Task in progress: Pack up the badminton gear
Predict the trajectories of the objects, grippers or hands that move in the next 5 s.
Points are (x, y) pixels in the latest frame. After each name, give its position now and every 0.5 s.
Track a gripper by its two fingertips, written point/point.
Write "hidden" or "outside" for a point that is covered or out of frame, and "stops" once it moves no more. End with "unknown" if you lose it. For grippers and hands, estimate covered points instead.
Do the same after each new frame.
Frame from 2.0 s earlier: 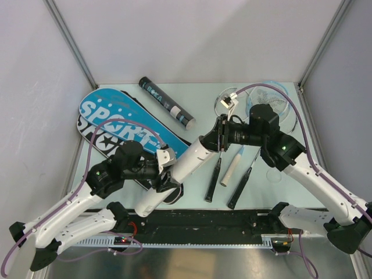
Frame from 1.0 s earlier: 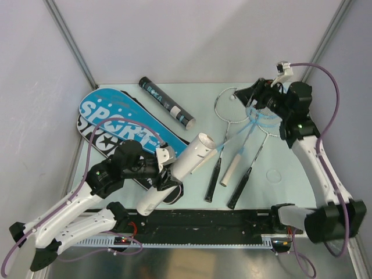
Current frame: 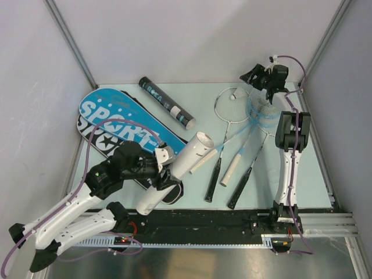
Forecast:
white shuttlecock: (237, 94) (235, 96) (236, 99) (233, 108) (225, 120) (212, 131) (204, 136) hidden hidden hidden hidden
robot's right gripper: (241, 78)/(249, 82) (238, 86)/(241, 88) (239, 95)/(239, 95) (237, 89)/(237, 89) (232, 112)/(232, 112) (218, 131)/(218, 131) (208, 136)/(208, 136) (201, 144)/(201, 144) (199, 146)/(199, 146) (209, 144)/(213, 141) (240, 128)/(248, 134)

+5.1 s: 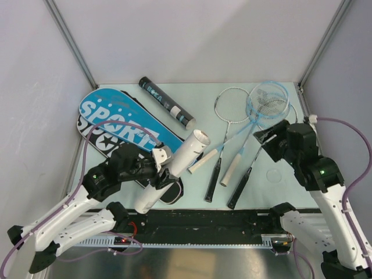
white shuttlecock tube: (173, 171) (173, 171) (173, 171) (173, 171) (173, 171) (172, 167) (164, 153) (159, 152) (162, 156) (164, 158) (164, 158)
clear round tube lid: (274, 176) (274, 176) (274, 176) (273, 175) (274, 164) (264, 143) (238, 138) (223, 148) (218, 153) (215, 153) (213, 152)
robot's left gripper: (173, 165)/(178, 178) (173, 165)/(178, 178) (173, 165)/(178, 179) (174, 165)/(178, 179) (174, 165)/(178, 179) (174, 161)/(179, 175) (164, 147)/(170, 161) (158, 143)/(163, 157) (167, 150)/(170, 164) stops
robot's right gripper: (256, 134)/(263, 145) (277, 177)/(279, 184) (277, 178)/(278, 184) (277, 179)/(277, 179) (280, 166)/(280, 166) (270, 140)/(270, 140) (242, 130)/(242, 130) (223, 148)/(223, 148) (220, 153)/(220, 153) (219, 154)/(219, 154) (216, 149)/(216, 149)

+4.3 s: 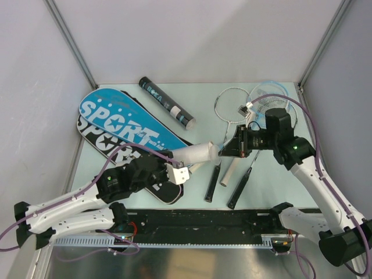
white shuttlecock tube: (164, 158) (164, 158) (164, 158) (164, 158) (163, 158) (161, 158) (159, 159) (160, 158) (172, 141) (182, 111) (187, 94)
clear round tube lid: (215, 153) (214, 152) (213, 152) (211, 151) (210, 151) (209, 152) (207, 153) (207, 148) (204, 108) (181, 61) (169, 51)
robot's left gripper: (169, 151)/(172, 165) (169, 151)/(172, 165) (169, 151)/(173, 165) (169, 152)/(172, 165) (169, 151)/(172, 165) (165, 153)/(168, 166) (164, 153)/(166, 167) (163, 151)/(166, 165) (171, 133)/(180, 146) (179, 108)/(193, 113) (179, 85)/(190, 80)
robot's right gripper: (219, 153)/(219, 153) (217, 151)/(217, 151) (216, 149)/(216, 149) (213, 151)/(215, 150) (212, 148)/(215, 147) (206, 151)/(210, 150) (205, 153)/(210, 152) (205, 149)/(210, 149) (238, 136)/(246, 135) (241, 146)/(249, 145) (240, 151)/(250, 149)

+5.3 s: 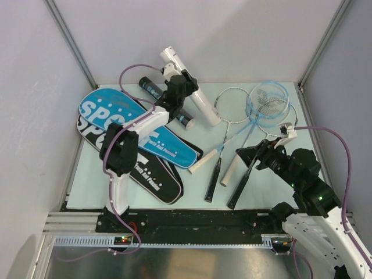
white shuttlecock tube: (191, 87) (192, 100) stops
clear round tube lid: (166, 51) (166, 73) (166, 80) stops
robot's left gripper: (185, 85)/(195, 80) (177, 96)/(190, 87) (160, 100)/(176, 91) (139, 131)/(152, 120) (152, 128)/(161, 121) (157, 131)/(164, 125) (159, 129)/(159, 129) (149, 126)/(154, 123) (117, 137)/(136, 130) (117, 149)/(137, 147) (118, 149)/(138, 148)
robot's right gripper: (236, 149)/(246, 148) (234, 146)/(244, 145) (236, 149)/(246, 148) (237, 153)/(247, 153) (239, 156)/(249, 155) (239, 159)/(249, 157) (240, 159)/(250, 158) (230, 159)/(239, 159) (204, 155)/(212, 155) (188, 148)/(195, 147) (188, 152)/(194, 151)

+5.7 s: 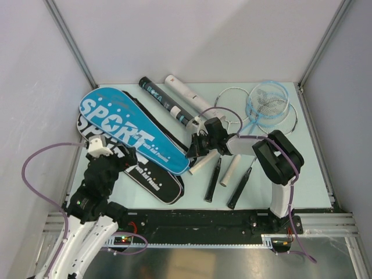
blue racket bag: (131, 127) (127, 129) (127, 133) (126, 136) (126, 138) (126, 139) (127, 139) (130, 143) (132, 146) (131, 150) (130, 153)
robot's left gripper: (114, 154)/(134, 147) (127, 153)/(142, 142) (137, 151)/(151, 142) (140, 147)/(153, 137) (145, 150)/(153, 145) (151, 148)/(151, 147) (151, 147)/(151, 147) (151, 152)/(151, 152) (152, 156)/(152, 156) (154, 157)/(154, 157) (143, 156)/(155, 152)
robot's right gripper: (186, 157)/(186, 157) (177, 159)/(177, 159) (172, 164)/(172, 164) (169, 169)/(169, 169) (171, 172)/(171, 172) (171, 173)/(171, 173) (171, 173)/(174, 171) (175, 160)/(180, 158) (164, 170)/(169, 170) (160, 168)/(163, 168) (155, 169)/(156, 169)

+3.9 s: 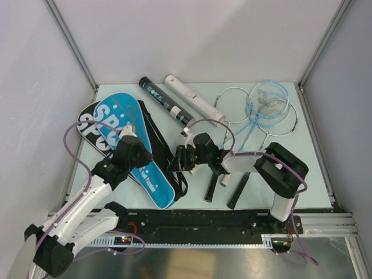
blue racket bag: (132, 146) (131, 149) (130, 153) (130, 153) (130, 153) (132, 151) (135, 149) (138, 148) (140, 149) stops
robot's left gripper: (151, 155)/(151, 155) (154, 157)/(154, 157) (145, 157)/(155, 154) (141, 152)/(153, 149) (144, 157)/(156, 155) (150, 158)/(150, 158) (149, 151)/(149, 151) (151, 151)/(151, 151) (153, 152)/(153, 152) (153, 152)/(153, 152) (149, 151)/(156, 150)
robot's right gripper: (166, 170)/(172, 169) (160, 169)/(164, 169) (155, 169)/(157, 169) (160, 171)/(162, 171) (174, 167)/(176, 167) (177, 167)/(179, 166) (172, 168)/(174, 167) (163, 170)/(165, 170) (157, 172)/(159, 172) (156, 175)/(157, 175) (156, 177)/(156, 177)

